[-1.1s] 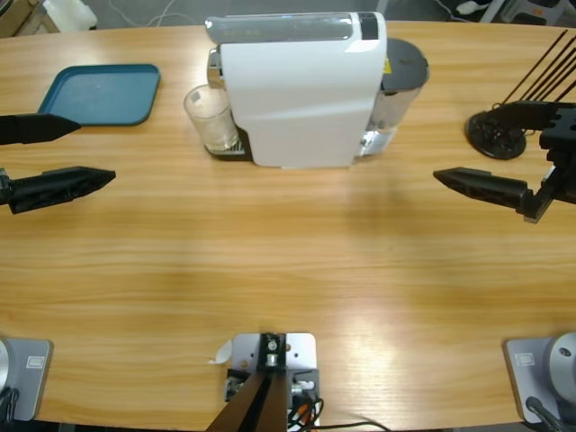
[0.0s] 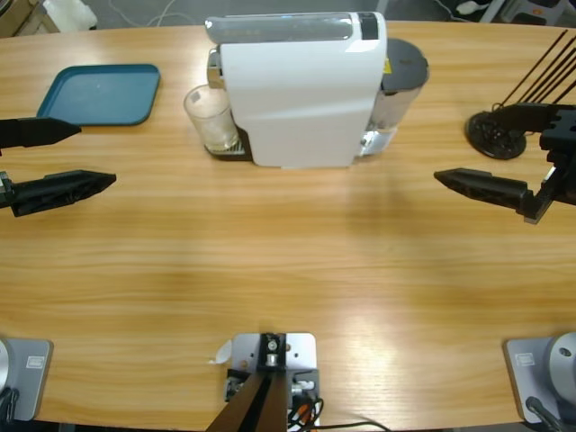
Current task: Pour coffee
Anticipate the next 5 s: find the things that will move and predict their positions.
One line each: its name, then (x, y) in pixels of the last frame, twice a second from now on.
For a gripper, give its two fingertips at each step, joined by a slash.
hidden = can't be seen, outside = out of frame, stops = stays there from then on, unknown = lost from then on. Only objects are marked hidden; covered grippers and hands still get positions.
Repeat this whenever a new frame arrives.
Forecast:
clear glass cup: (212, 118) (212, 118) (212, 118) (212, 118) (212, 118) (212, 118) (212, 118) (212, 118) (207, 124) (184, 123) (108, 84)
robot's left gripper: (50, 129)/(81, 182) (50, 128)/(81, 182) (50, 128)/(81, 183) (51, 127)/(82, 182) (114, 103)/(147, 149) (167, 79)/(194, 119) (186, 84)/(210, 123) (206, 104)/(212, 114) (212, 106)/(212, 106) (185, 122)/(185, 122) (106, 79)/(106, 79)
robot's right gripper: (462, 181)/(510, 124) (462, 181)/(510, 124) (461, 181)/(508, 125) (458, 182)/(505, 126) (448, 189)/(494, 133) (436, 196)/(480, 143) (434, 198)/(477, 145) stops

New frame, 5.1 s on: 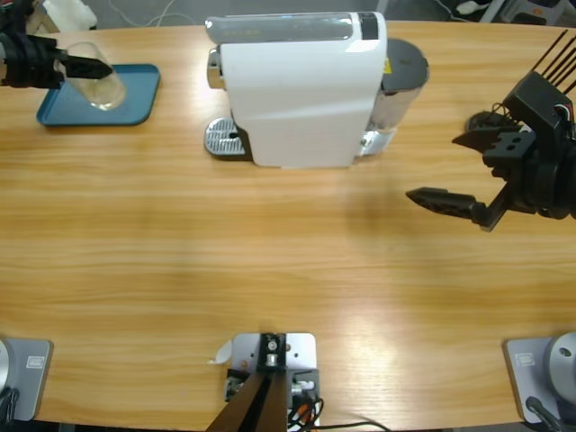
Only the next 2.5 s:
robot's left gripper: (84, 68)/(84, 68) (84, 62)/(84, 62) (72, 73)/(113, 76) (35, 71)/(84, 79) (0, 144)/(35, 184) outside/(12, 218)
robot's right gripper: (430, 199)/(473, 147) (421, 205)/(462, 154) (416, 207)/(456, 157) (425, 197)/(468, 146) (466, 187)/(519, 137) (494, 172)/(555, 126)

